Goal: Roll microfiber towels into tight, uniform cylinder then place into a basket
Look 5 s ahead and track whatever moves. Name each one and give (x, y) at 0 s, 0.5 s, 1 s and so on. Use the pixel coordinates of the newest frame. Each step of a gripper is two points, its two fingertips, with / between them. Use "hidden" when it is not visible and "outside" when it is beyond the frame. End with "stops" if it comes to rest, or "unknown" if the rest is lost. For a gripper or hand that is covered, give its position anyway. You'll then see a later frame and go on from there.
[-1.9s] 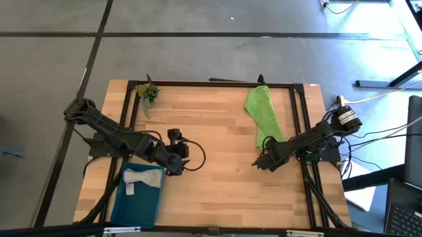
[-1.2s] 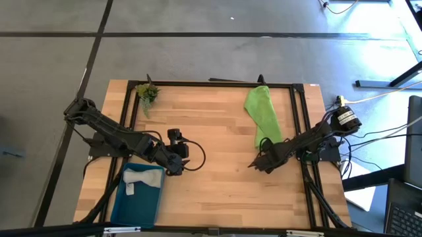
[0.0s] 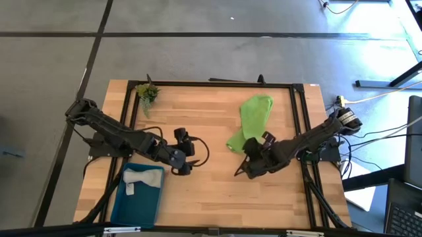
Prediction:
robot's left gripper: (197, 141)/(200, 160) (204, 139)/(206, 158) (213, 142)/(216, 159) (214, 142)/(217, 160) (214, 141)/(217, 159) (214, 140)/(217, 158) (214, 140)/(217, 158) (214, 140)/(217, 158) (219, 143)/(221, 161) (228, 152)/(228, 169) (229, 150)/(231, 168)
robot's right gripper: (249, 149)/(249, 149) (263, 141)/(263, 141) (262, 137)/(262, 137) (255, 151)/(255, 151) (249, 167)/(249, 164) (246, 166)/(246, 161) (245, 160)/(245, 156) (246, 157)/(246, 156) (249, 140)/(249, 139) (248, 136)/(248, 136) (247, 135)/(247, 135)

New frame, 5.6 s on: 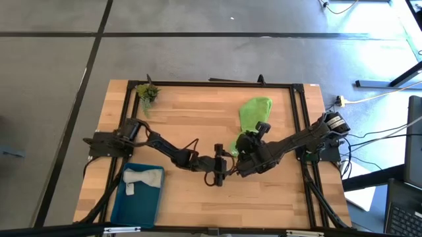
green microfiber towel: (251, 126) (251, 126) (251, 126) (251, 126) (251, 126) (250, 125) (240, 124) (243, 125) (260, 127) (257, 127) (257, 127)
robot's left gripper: (235, 158)/(235, 171) (239, 151)/(239, 163) (238, 150)/(238, 162) (237, 151)/(237, 158) (236, 153)/(236, 153) (228, 151)/(228, 151) (212, 120)/(212, 120) (196, 88)/(196, 88) (207, 105)/(207, 105) (217, 120)/(217, 122) (232, 141)/(233, 146)
robot's right gripper: (247, 131)/(247, 131) (247, 131)/(247, 131) (247, 131)/(247, 130) (247, 131)/(247, 130) (247, 131)/(247, 130) (253, 125)/(254, 125) (263, 113)/(263, 113) (268, 99)/(268, 99) stops

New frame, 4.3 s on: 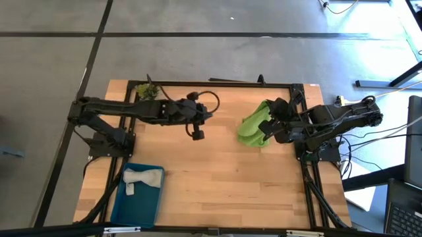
robot's left gripper: (212, 115)/(212, 115) (225, 134)/(225, 139) (240, 146)/(242, 150) (240, 138)/(243, 140) (239, 138)/(242, 140) (240, 137)/(242, 139) (240, 128)/(242, 132) (236, 121)/(237, 126) (238, 120)/(240, 124) (238, 123)/(239, 128) (233, 126)/(235, 130)
robot's right gripper: (266, 101)/(266, 101) (265, 101)/(266, 101) (265, 101)/(265, 101) (263, 100)/(263, 100) (260, 100)/(260, 99) (259, 98)/(260, 98) (257, 102)/(257, 102) stops

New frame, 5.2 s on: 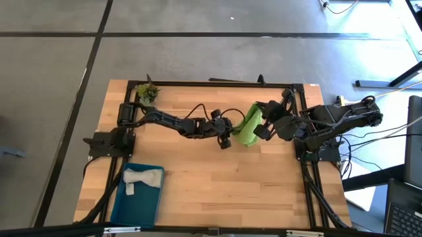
green microfiber towel: (249, 126) (249, 126) (244, 130) (237, 116) (230, 101) (225, 90) (222, 101) (218, 121) (212, 134) (211, 141) (210, 146)
robot's left gripper: (233, 125)/(234, 129) (234, 127)/(234, 127) (227, 120)/(227, 120) (208, 95)/(208, 95) (200, 82)/(200, 82) (197, 69)/(197, 69) (196, 92)/(196, 92) (192, 119)/(192, 119) (192, 149)/(192, 149) (191, 171)/(191, 171) (189, 178)/(189, 178)
robot's right gripper: (256, 103)/(256, 103) (256, 103)/(256, 103) (255, 109)/(255, 109) (260, 100)/(260, 99) (263, 87)/(263, 87) (259, 70)/(259, 70) (254, 90)/(255, 89) (251, 112)/(251, 111) (251, 131)/(251, 131) (250, 146)/(250, 146) (245, 157)/(245, 157)

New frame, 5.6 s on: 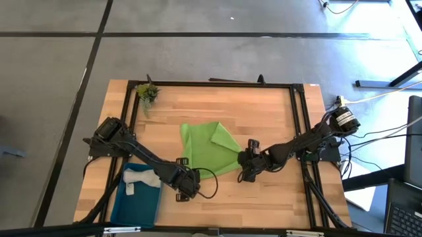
robot's right gripper: (239, 162)/(240, 156) (221, 154)/(222, 146) (219, 147)/(220, 140) (215, 147)/(215, 140) (214, 147)/(214, 140) (212, 147)/(213, 140) (213, 143)/(214, 136) (214, 144)/(214, 138) (214, 141)/(214, 140) (215, 132)/(215, 131) (227, 122)/(227, 121)

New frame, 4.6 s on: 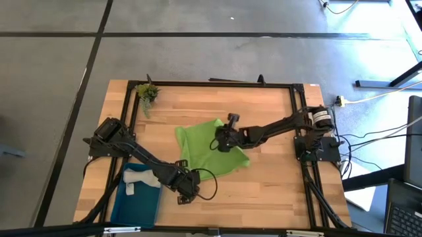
green microfiber towel: (209, 149) (211, 149) (212, 148) (212, 148) (212, 148) (214, 147) (222, 145) (226, 144) stops
robot's left gripper: (190, 183)/(190, 183) (190, 183)/(190, 183) (190, 184)/(190, 184) (191, 182)/(191, 182) (188, 183)/(188, 187) (186, 169)/(187, 172) (187, 162)/(188, 165) (191, 144)/(193, 147) (186, 136)/(188, 138) (189, 133)/(191, 135) (189, 135)/(191, 137)
robot's right gripper: (218, 128)/(218, 127) (226, 123)/(227, 122) (225, 123)/(228, 118) (222, 148)/(224, 142) (223, 164)/(224, 157) (230, 164)/(231, 158) (246, 151)/(248, 145) (248, 147)/(251, 141) (244, 155)/(246, 149) stops

